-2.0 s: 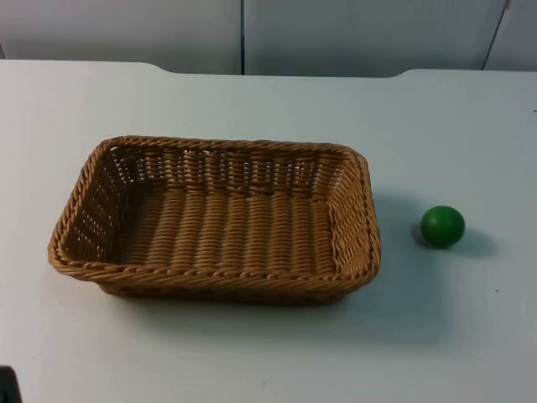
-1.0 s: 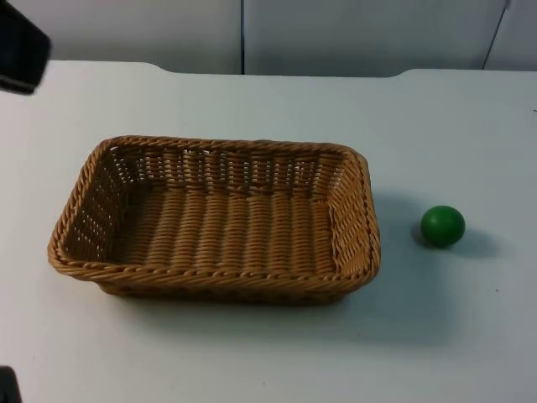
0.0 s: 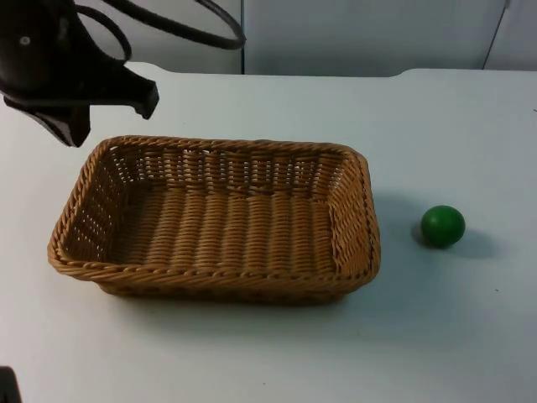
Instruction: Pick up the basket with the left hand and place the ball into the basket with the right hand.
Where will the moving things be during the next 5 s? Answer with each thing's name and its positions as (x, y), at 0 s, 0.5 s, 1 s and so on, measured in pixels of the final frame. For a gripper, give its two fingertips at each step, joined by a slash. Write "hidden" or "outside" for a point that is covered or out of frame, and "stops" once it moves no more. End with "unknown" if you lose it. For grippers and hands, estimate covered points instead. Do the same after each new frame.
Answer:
brown wicker basket: (216, 219) (216, 219) (216, 219) (215, 210) (213, 198) (212, 186) (207, 165) (200, 142) (194, 118) (193, 113) (193, 113)
robot's left gripper: (83, 141)/(83, 141) (108, 158)/(108, 158) (81, 157)/(87, 157) (62, 194)/(117, 195) (82, 228)/(111, 230) (94, 185)/(106, 184) (64, 110)/(76, 106) (55, 117)/(66, 113) stops

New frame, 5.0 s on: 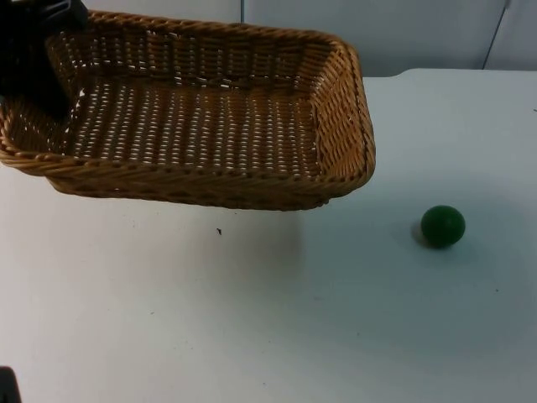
brown wicker basket: (193, 113) (192, 111) (192, 111) (192, 111) (191, 108) (188, 101) (182, 86) (181, 84) (183, 83) (198, 90) (213, 98)
robot's left gripper: (55, 116)/(66, 112) (55, 115)/(66, 111) (55, 115)/(66, 111) (55, 114)/(66, 111) (55, 113)/(66, 110) (54, 104)/(65, 100) (52, 91)/(63, 87) (52, 90)/(63, 86) (51, 83)/(61, 80) (59, 99)/(70, 95) (77, 119)/(88, 114)
robot's right gripper: outside outside outside (449, 230)/(501, 222) (412, 220)/(465, 213) (432, 212)/(485, 208) (425, 235)/(475, 231) (434, 233)/(468, 228) (455, 128)/(492, 122) (339, 19)/(379, 11) (258, 76)/(297, 65)

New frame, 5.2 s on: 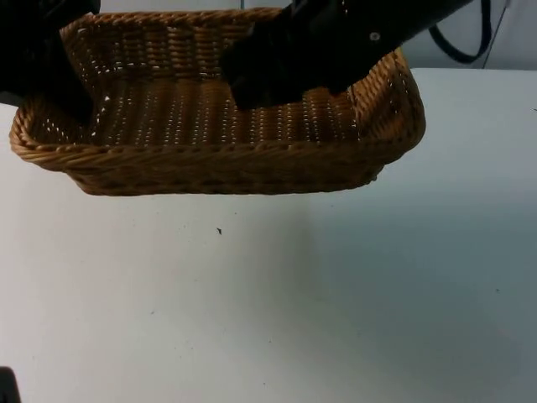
brown wicker basket: (220, 102) (222, 100) (223, 99) (223, 99) (222, 97) (219, 87) (215, 130) (214, 188) (210, 209) (206, 217) (202, 224)
green ball: hidden hidden (235, 95) (229, 104) (227, 119) (226, 130) (222, 173) (219, 227) (215, 247) (210, 256) (206, 264)
robot's left gripper: (80, 120)/(90, 115) (82, 120)/(92, 115) (82, 120)/(93, 115) (82, 120)/(93, 115) (82, 120)/(93, 115) (80, 106)/(90, 101) (84, 120)/(94, 116) (96, 198)/(106, 194) (94, 202)/(104, 198) (88, 215)/(100, 211) (72, 225)/(116, 212)
robot's right gripper: (239, 102)/(276, 91) (224, 109)/(260, 97) (207, 101)/(266, 88) outside outside outside outside outside outside outside outside

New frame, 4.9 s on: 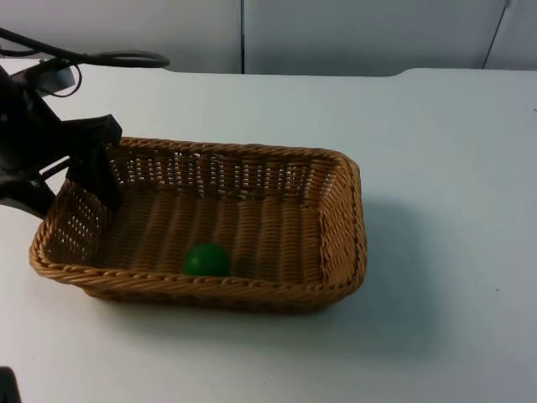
robot's left gripper: (73, 225)/(117, 212) (52, 167)/(97, 158) outside outside stops

